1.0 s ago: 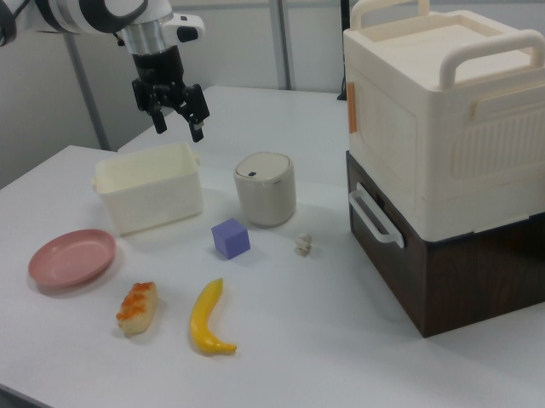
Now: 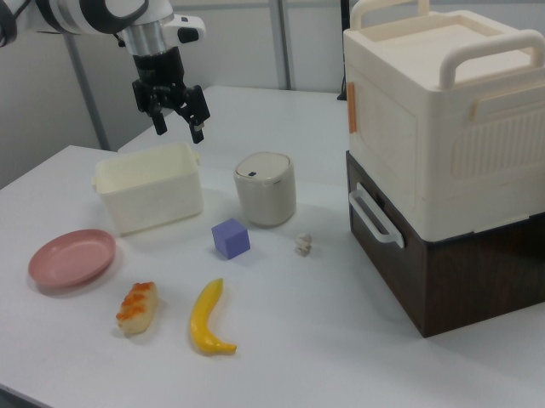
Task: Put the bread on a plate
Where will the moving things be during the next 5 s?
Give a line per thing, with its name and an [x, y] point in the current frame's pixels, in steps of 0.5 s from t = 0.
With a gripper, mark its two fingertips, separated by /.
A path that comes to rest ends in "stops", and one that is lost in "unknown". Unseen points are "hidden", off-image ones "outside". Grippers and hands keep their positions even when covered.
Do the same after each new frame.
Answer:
bread with orange topping: [137, 308] [137, 308] [137, 308] [137, 308] [137, 308] [137, 308] [137, 308] [137, 308] [137, 307] [138, 279] [138, 252]
gripper: [199, 142]/[165, 135] [194, 148]/[160, 141] [168, 175]/[130, 176] [156, 193]/[118, 198] [133, 242]/[94, 256] [136, 264]/[104, 275] [144, 271]/[113, 282] [146, 274]/[115, 286] [158, 283]/[129, 294] [152, 297]/[146, 299] [159, 271]/[157, 271]

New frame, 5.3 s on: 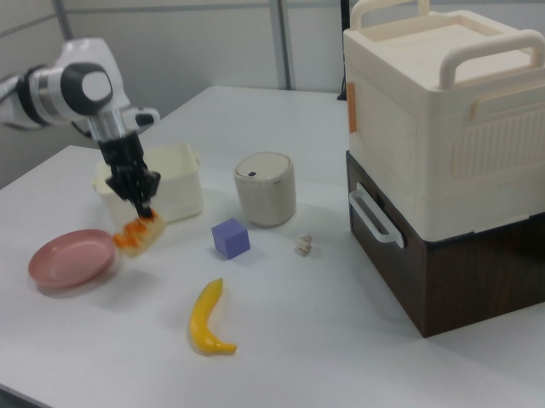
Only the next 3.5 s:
bread with orange topping: [139, 234] [115, 217] [102, 229] [90, 244] [85, 251] stops
gripper: [148, 218]/[146, 218] [123, 201]/[122, 200] [89, 219]/[88, 218] [80, 234]/[70, 231] [133, 199]/[110, 196] [203, 155]/[171, 148] [223, 148]/[191, 135] [207, 146]/[174, 135]

